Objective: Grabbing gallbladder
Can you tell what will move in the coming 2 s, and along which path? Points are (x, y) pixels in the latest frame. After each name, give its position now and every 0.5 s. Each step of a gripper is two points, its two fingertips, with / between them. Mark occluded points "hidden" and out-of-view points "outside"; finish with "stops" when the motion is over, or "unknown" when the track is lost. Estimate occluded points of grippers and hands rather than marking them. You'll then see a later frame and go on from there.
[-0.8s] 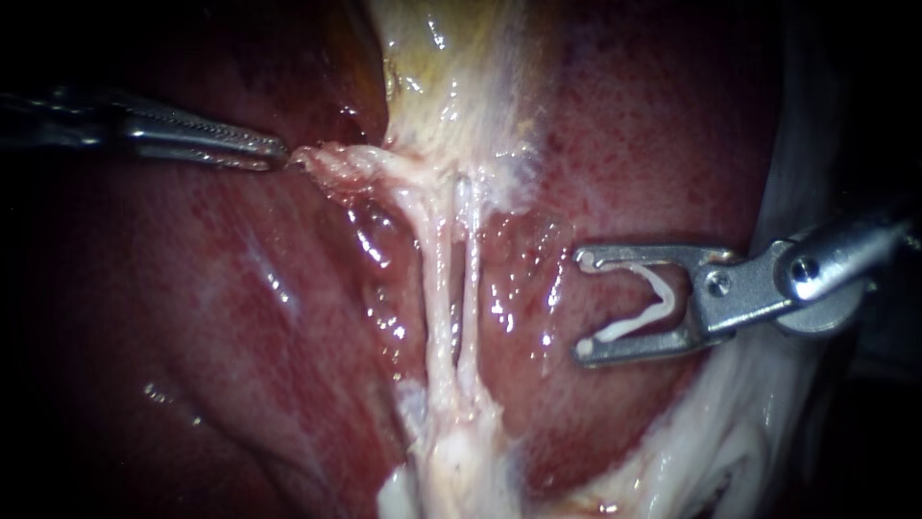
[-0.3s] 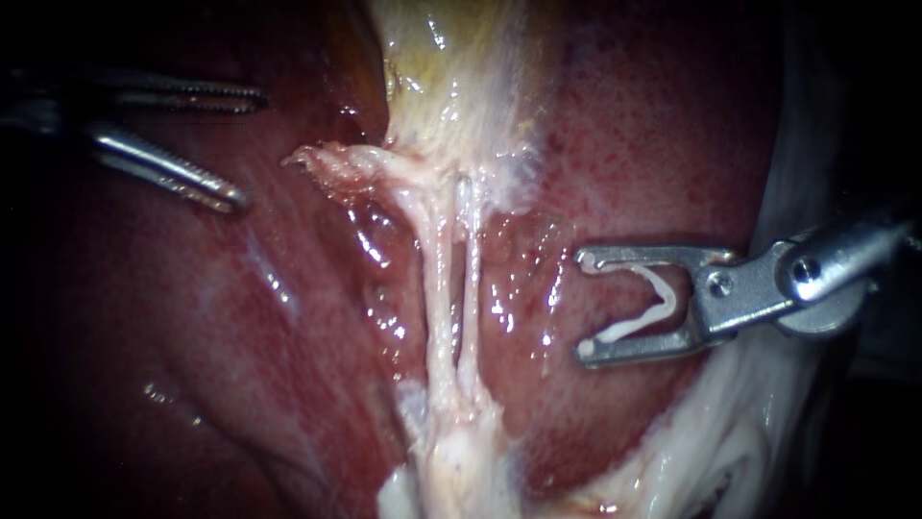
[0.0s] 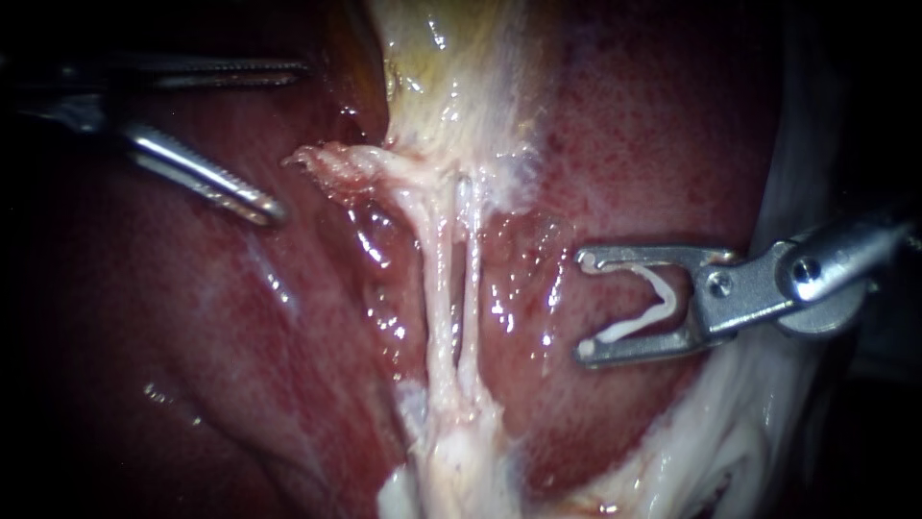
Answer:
yellowish gallbladder: (449, 92) (449, 92) (455, 94) (448, 91) (428, 87)
left gripper: (307, 71)/(281, 216) (390, 138)/(369, 258) (398, 172)/(393, 189) (363, 150)/(357, 167) (295, 110)/(290, 128)

